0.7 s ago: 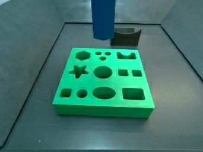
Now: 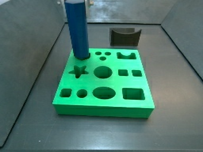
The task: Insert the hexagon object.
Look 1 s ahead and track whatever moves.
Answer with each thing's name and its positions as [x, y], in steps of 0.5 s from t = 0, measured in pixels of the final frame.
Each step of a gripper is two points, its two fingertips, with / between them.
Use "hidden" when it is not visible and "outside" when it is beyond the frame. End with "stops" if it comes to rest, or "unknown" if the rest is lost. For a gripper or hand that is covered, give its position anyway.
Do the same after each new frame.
blue hexagonal peg: [78, 30] [80, 38] [77, 46]
robot gripper: [66, 18]/[88, 18] [70, 27]/[90, 27] [67, 37]/[86, 37]

